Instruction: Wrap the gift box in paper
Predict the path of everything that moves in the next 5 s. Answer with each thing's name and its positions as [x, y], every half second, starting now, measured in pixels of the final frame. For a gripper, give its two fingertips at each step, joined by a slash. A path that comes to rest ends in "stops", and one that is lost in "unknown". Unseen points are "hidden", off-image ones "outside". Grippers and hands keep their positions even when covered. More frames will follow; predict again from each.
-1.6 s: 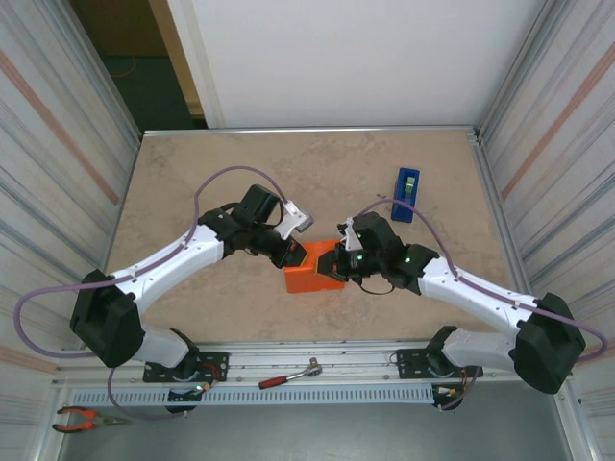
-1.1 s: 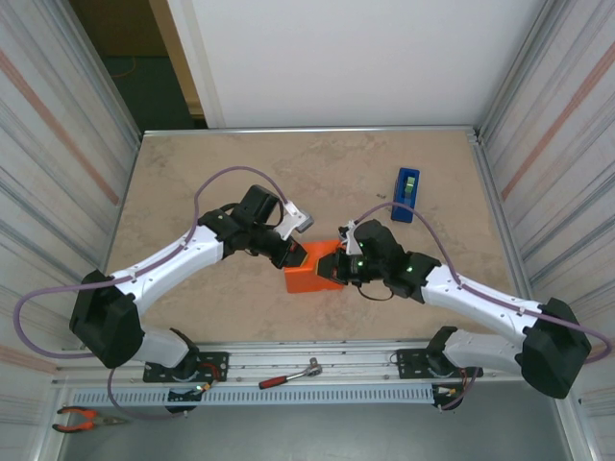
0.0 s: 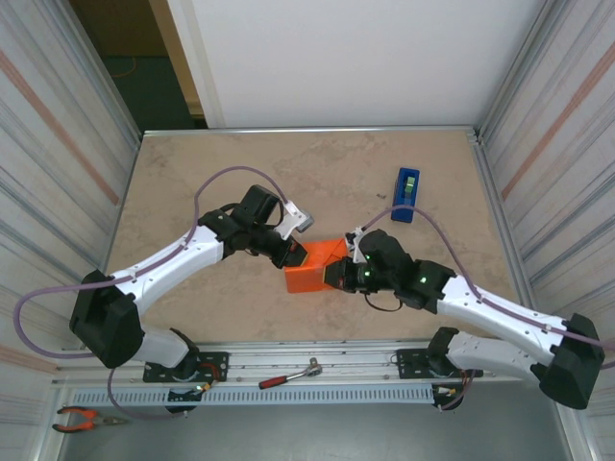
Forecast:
robot's left gripper: [307, 259]/[308, 259] [307, 259]/[308, 259] [307, 259]/[308, 259] [307, 259]/[307, 259] [307, 259]/[308, 259] [307, 257]/[307, 257] [308, 258]/[308, 258] [308, 259]/[308, 259] [308, 259]/[308, 259] [307, 252]/[309, 254] [287, 217]/[305, 230]
robot's right gripper: [322, 275]/[322, 275] [316, 265]/[316, 265] [316, 267]/[316, 267] [318, 270]/[318, 270] [319, 275]/[319, 275] [314, 272]/[314, 272] [324, 283]/[324, 283] [328, 262]/[328, 262] [319, 246]/[319, 246] [322, 242]/[322, 242] [333, 229]/[344, 233]

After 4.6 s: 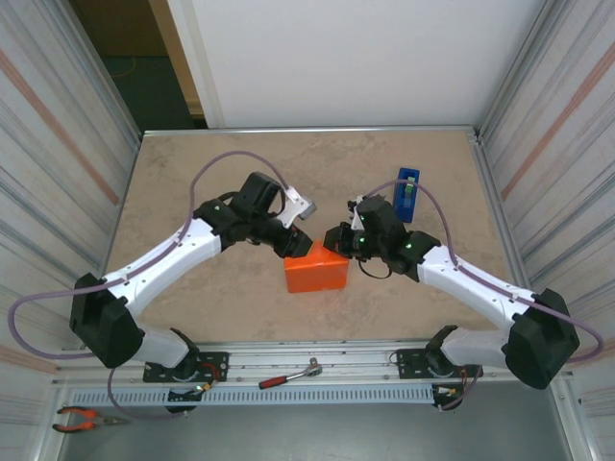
robot's left gripper: [307, 242]/[312, 247] [275, 218]/[298, 232] [253, 248]/[279, 258] [252, 251]/[279, 259] [250, 249]/[277, 258] [250, 250]/[278, 258] [251, 250]/[278, 259] [251, 250]/[278, 258] [251, 254]/[278, 262] [268, 276]/[294, 289] [269, 273]/[298, 284]
robot's right gripper: [324, 240]/[324, 240] [336, 229]/[350, 234] [349, 254]/[361, 257] [315, 222]/[315, 222] [314, 234]/[314, 234] [325, 218]/[325, 218] [314, 232]/[314, 232] [316, 229]/[316, 229] [334, 209]/[346, 214] [353, 268]/[373, 271] [341, 278]/[362, 280]

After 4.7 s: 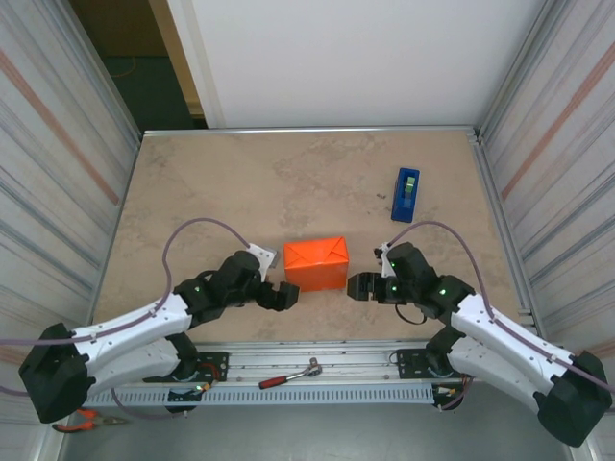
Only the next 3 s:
orange wrapped gift box: [316, 265] [312, 249] [306, 225] [305, 218] stops
robot's left gripper: [270, 277]/[297, 289] [265, 261]/[294, 269] [255, 221]/[284, 226] [198, 204]/[232, 204] [185, 217]/[219, 221] [194, 217]/[225, 222] [193, 215]/[224, 219]
robot's right gripper: [348, 286]/[368, 287] [338, 259]/[359, 263] [342, 222]/[364, 229] [409, 209]/[440, 226] [438, 225]/[469, 240] [421, 220]/[453, 228] [418, 213]/[450, 219]

